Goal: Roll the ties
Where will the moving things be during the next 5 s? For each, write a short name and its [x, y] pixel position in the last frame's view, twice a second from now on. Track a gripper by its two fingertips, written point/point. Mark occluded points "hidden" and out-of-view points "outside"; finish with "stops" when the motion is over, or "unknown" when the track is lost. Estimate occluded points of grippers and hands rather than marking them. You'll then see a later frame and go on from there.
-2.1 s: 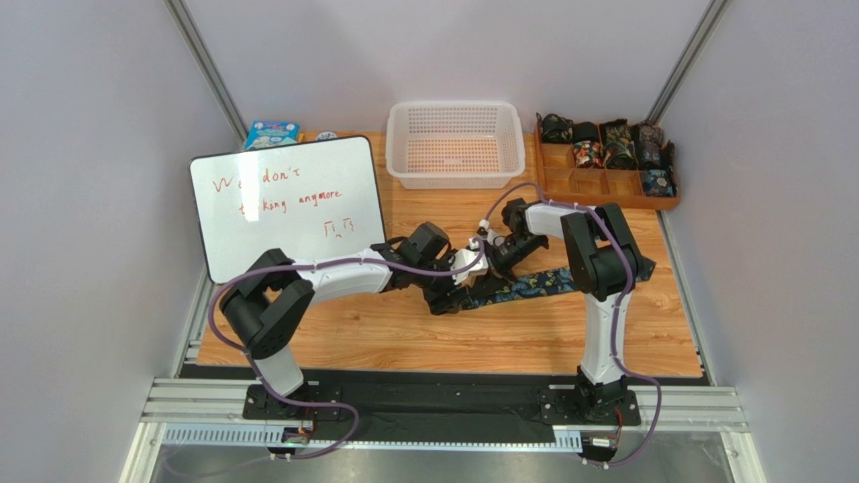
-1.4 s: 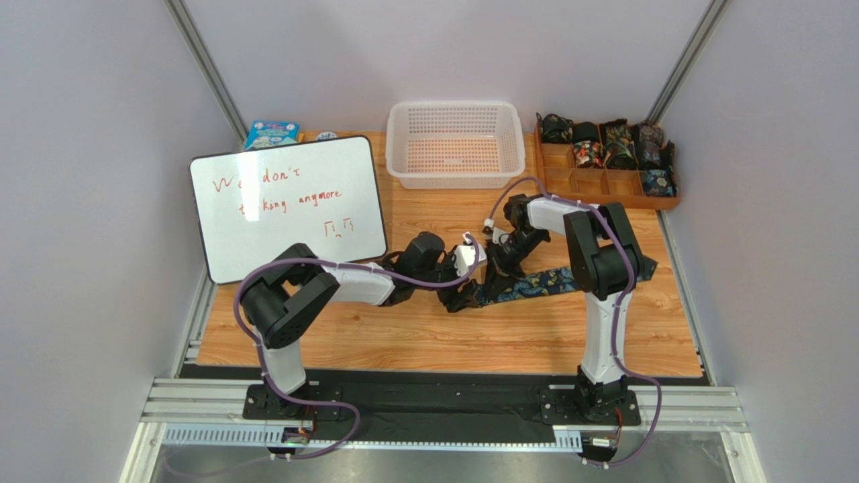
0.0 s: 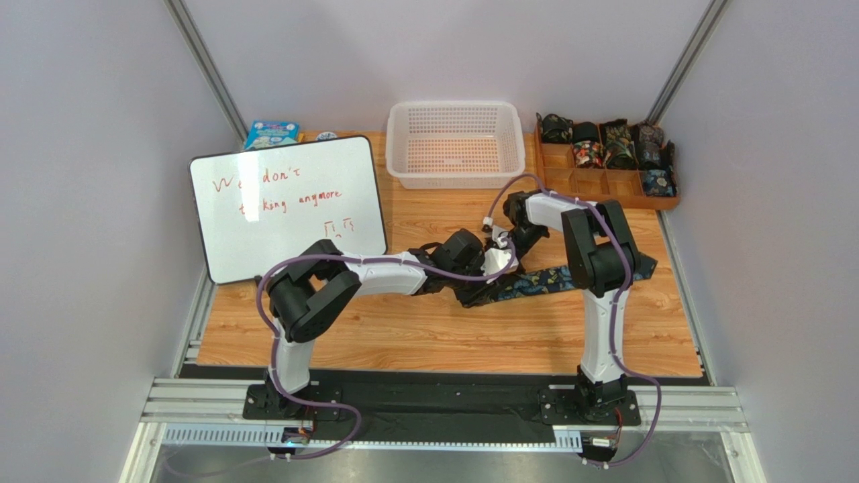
left gripper: [483, 303]/[485, 287] [483, 303]/[483, 288] [474, 308]/[474, 291] [471, 310]/[471, 293] [471, 310]/[471, 293] [470, 311]/[471, 293] [468, 314]/[470, 294] [465, 317]/[469, 293] [469, 321]/[476, 290] [481, 313]/[483, 294] [476, 308]/[476, 294]
right gripper: [487, 284]/[498, 287] [505, 279]/[525, 281] [500, 280]/[523, 284] [491, 281]/[508, 286] [482, 283]/[493, 288] [481, 284]/[490, 289] [482, 286]/[492, 290] [485, 289]/[494, 292] [487, 293]/[496, 295] [490, 290]/[500, 293] [496, 289]/[508, 291]

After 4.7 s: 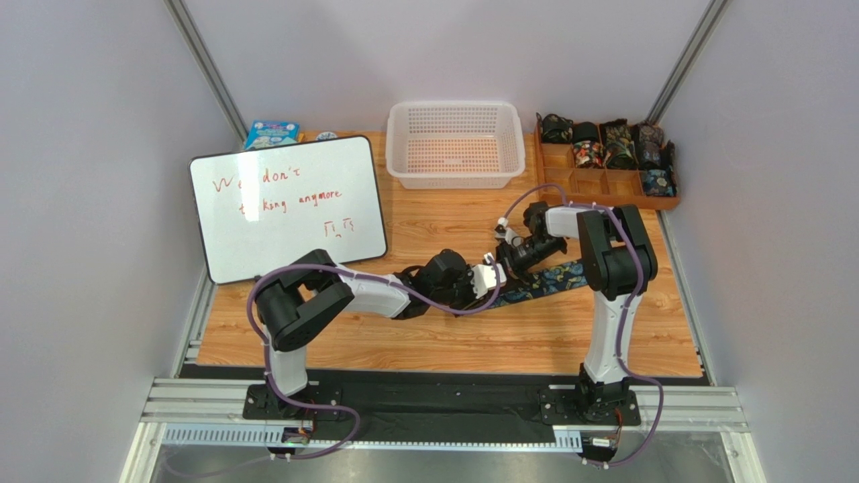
left gripper: [481, 310]/[481, 295] [471, 307]/[472, 292] [466, 304]/[467, 289] [468, 303]/[469, 287] [470, 303]/[471, 287] [470, 303]/[471, 287] [463, 301]/[471, 279] [463, 301]/[472, 276] stops

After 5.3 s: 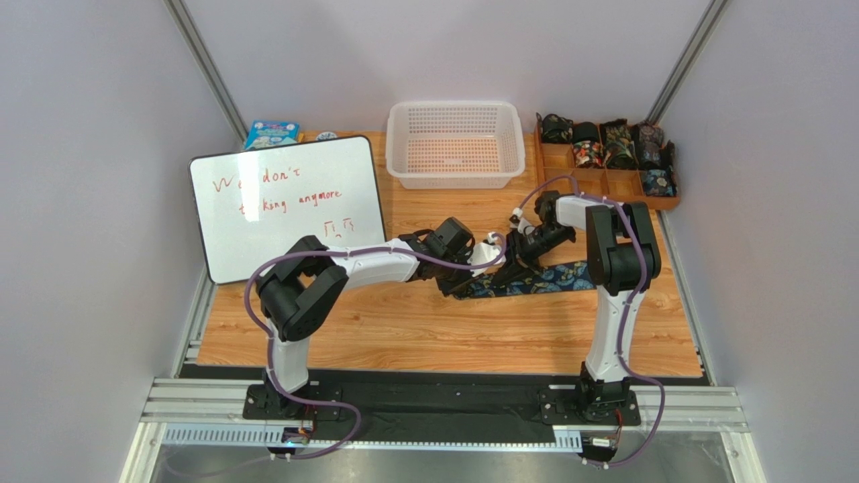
dark blue floral tie: [534, 279] [533, 281] [532, 282] [532, 282] [531, 281] [527, 277] [531, 267] [529, 269] [526, 276] [522, 284] [519, 291]
right gripper: [491, 283]/[506, 284] [482, 280]/[496, 284] [475, 279]/[486, 283] [474, 280]/[485, 284] [474, 281]/[485, 285] [477, 282]/[486, 286] [483, 283]/[493, 286] [488, 281]/[499, 284] [499, 263]/[526, 266] [491, 273]/[513, 275] [483, 282]/[499, 284]

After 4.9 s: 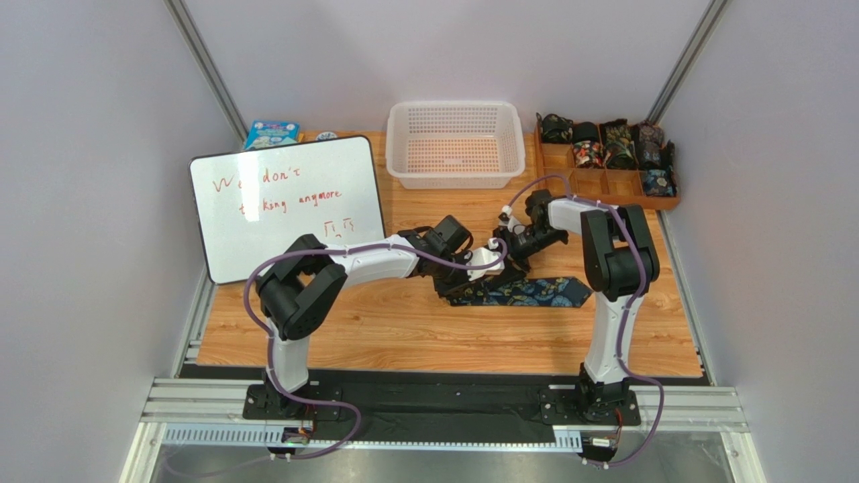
right gripper: [485, 282]/[502, 283] [473, 283]/[486, 286] [471, 283]/[482, 287] [474, 284]/[485, 288] [483, 288]/[493, 291] [487, 285]/[500, 288] [503, 252]/[517, 254] [512, 247]/[531, 262] [493, 279]/[514, 286] [478, 282]/[496, 287] [474, 283]/[487, 287]

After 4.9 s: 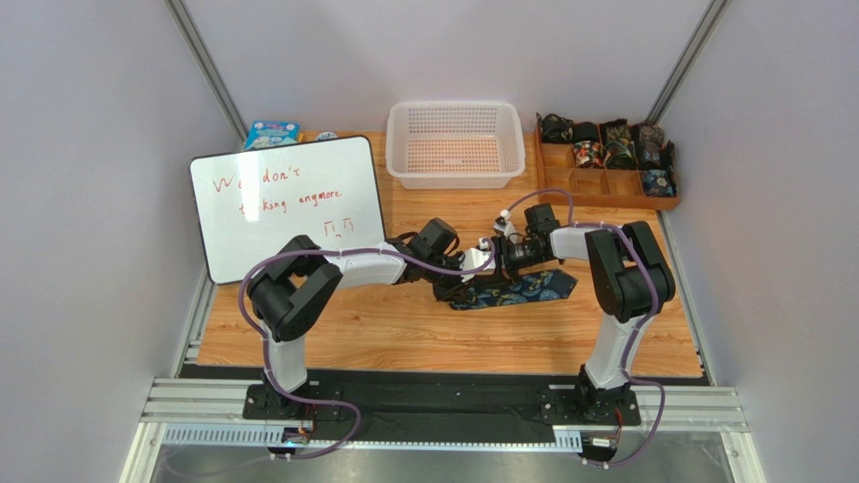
left gripper: [459, 303]/[463, 287] [459, 303]/[463, 287] [451, 308]/[464, 283] [456, 309]/[467, 282] [468, 305]/[471, 286] [467, 304]/[468, 287] [465, 303]/[469, 286] [462, 304]/[473, 280] [476, 308]/[481, 283] [474, 306]/[476, 288] [467, 307]/[471, 288]
right gripper: [474, 283]/[487, 287] [474, 284]/[486, 288] [474, 290]/[485, 294] [479, 291]/[489, 294] [484, 290]/[496, 293] [489, 285]/[506, 289] [482, 287]/[494, 291] [490, 291]/[500, 293] [495, 289]/[505, 292] [495, 288]/[509, 291] [492, 284]/[513, 287]

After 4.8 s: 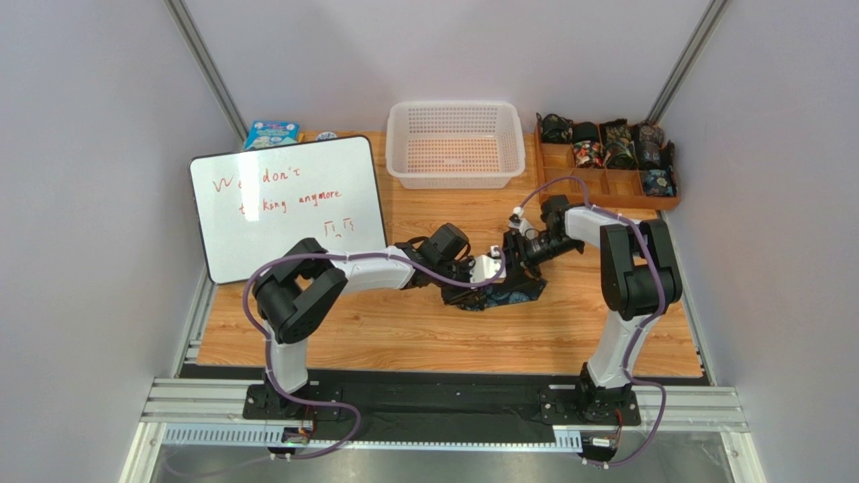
left gripper: [468, 306]/[471, 288] [466, 308]/[470, 287] [467, 308]/[473, 284] [473, 303]/[477, 282] [476, 299]/[479, 282] [472, 297]/[475, 280] [467, 294]/[470, 278] [465, 294]/[469, 278] stops
right gripper: [497, 283]/[521, 286] [487, 285]/[503, 289] [486, 285]/[498, 289] [491, 283]/[502, 287] [500, 282]/[513, 285] [502, 283]/[517, 286] [499, 284]/[515, 287] [494, 279]/[513, 283] [484, 274]/[503, 279] [476, 272]/[489, 278] [482, 277]/[493, 281]

